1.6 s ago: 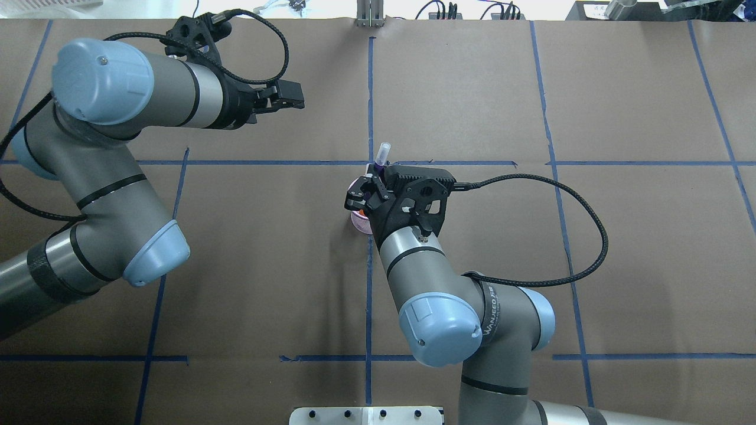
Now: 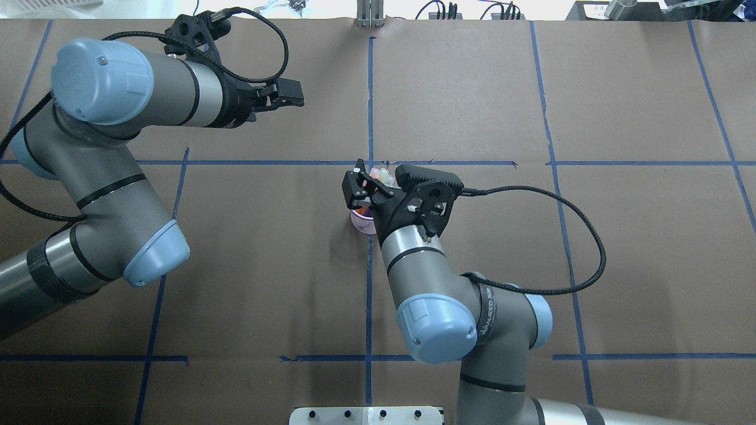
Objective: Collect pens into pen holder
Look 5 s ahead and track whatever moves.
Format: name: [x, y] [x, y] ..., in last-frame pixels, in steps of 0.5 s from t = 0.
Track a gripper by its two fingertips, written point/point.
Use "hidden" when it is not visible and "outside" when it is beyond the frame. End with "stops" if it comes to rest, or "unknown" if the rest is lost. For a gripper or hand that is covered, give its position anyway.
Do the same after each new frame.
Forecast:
robot's left gripper: [256, 115]/[300, 101] [229, 123]/[273, 117] [147, 118]/[191, 124] [36, 98]/[77, 107] outside outside outside outside outside outside outside
robot's right gripper: [363, 163]/[404, 171] [384, 121]/[428, 134] [442, 92]/[485, 100] [536, 75]/[581, 80] [659, 101]/[705, 98] [755, 135]/outside outside outside outside outside outside

